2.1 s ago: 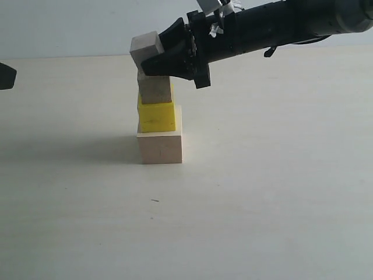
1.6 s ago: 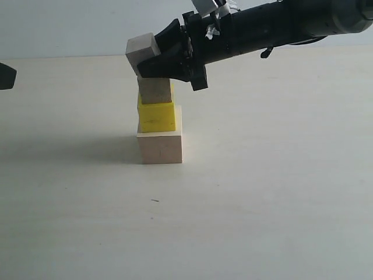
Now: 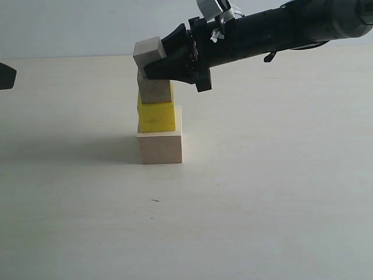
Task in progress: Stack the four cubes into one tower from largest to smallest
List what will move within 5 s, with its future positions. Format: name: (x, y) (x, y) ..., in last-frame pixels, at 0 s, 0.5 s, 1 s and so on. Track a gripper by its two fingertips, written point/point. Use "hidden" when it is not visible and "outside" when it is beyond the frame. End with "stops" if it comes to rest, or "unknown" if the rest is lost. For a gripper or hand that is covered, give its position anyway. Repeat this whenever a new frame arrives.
robot's left gripper: outside/(12, 79) outside/(12, 79) outside/(12, 79) outside/(12, 79) outside/(12, 79) outside/(12, 79) outside/(12, 79) outside/(12, 79) outside/(12, 72) stops
robot's right gripper: (145, 74)/(146, 56) (145, 74)/(146, 55) (145, 75)/(147, 54) (144, 74)/(146, 54) (143, 71)/(146, 51) (142, 55)/(144, 32) (141, 40)/(143, 14) (149, 1)/(150, 0) (184, 25)/(184, 25) (176, 46)/(176, 46) (169, 53)/(169, 53)

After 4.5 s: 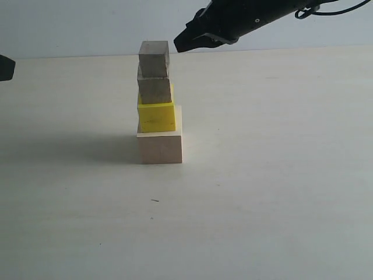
robot's left gripper: outside/(11, 70) outside/(11, 70) outside/(11, 70) outside/(11, 70) outside/(11, 70) outside/(10, 58) outside outside outside stops
robot's right gripper: (176, 46)/(176, 46) (169, 53)/(169, 53) (185, 23)/(185, 23) outside outside outside outside stops

